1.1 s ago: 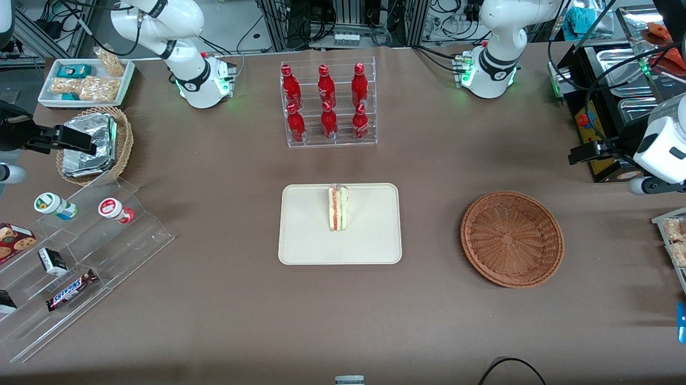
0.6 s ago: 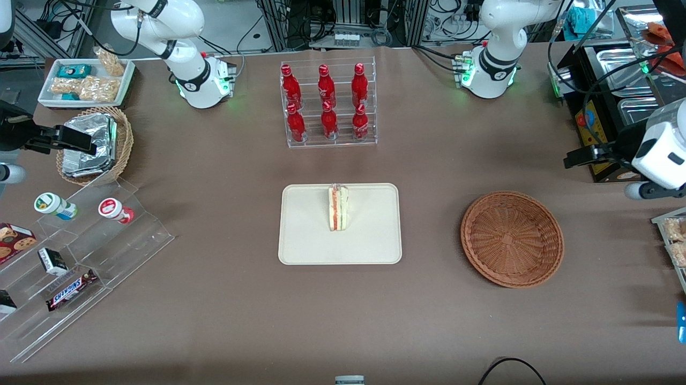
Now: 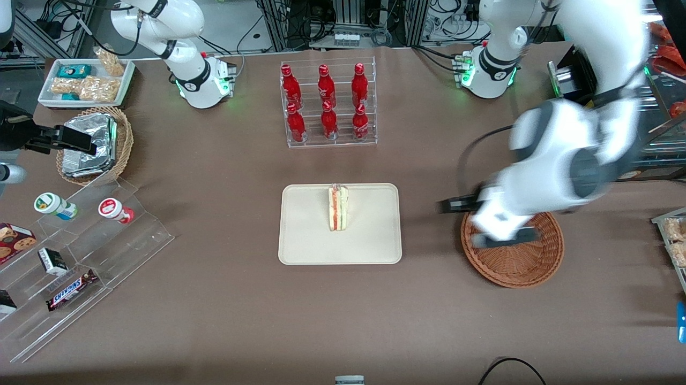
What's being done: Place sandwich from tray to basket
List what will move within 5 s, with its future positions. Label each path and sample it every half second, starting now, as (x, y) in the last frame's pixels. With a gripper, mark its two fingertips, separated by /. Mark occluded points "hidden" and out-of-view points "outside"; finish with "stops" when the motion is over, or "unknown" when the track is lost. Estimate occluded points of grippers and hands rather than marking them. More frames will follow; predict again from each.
wrapped triangular sandwich: (338, 207) (338, 207) (338, 207) (338, 207) (339, 208) (369, 233) (415, 234) (463, 233) (510, 232) stops
gripper: (441, 210)/(474, 206) (364, 217)/(395, 211) (321, 199)/(350, 197) (323, 194)/(351, 195) (328, 198)/(344, 197) (356, 216)/(361, 214) (458, 224)/(462, 221) (516, 224)/(519, 220) (514, 227)/(517, 223) (506, 230)/(518, 220) (534, 206)/(564, 190)

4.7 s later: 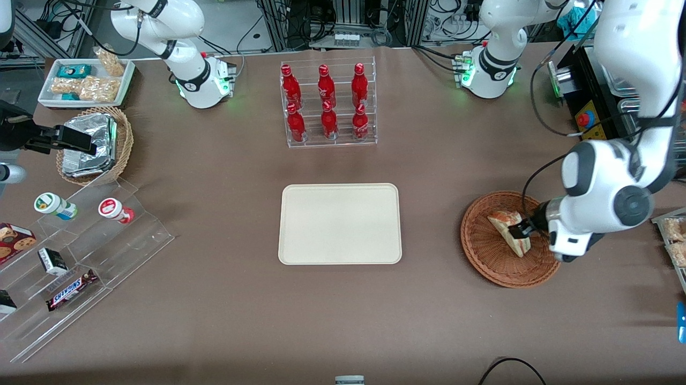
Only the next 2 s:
gripper: (512, 229)/(532, 213) (565, 170)/(600, 154) (594, 149)/(636, 135) (578, 165)/(619, 153) unknown

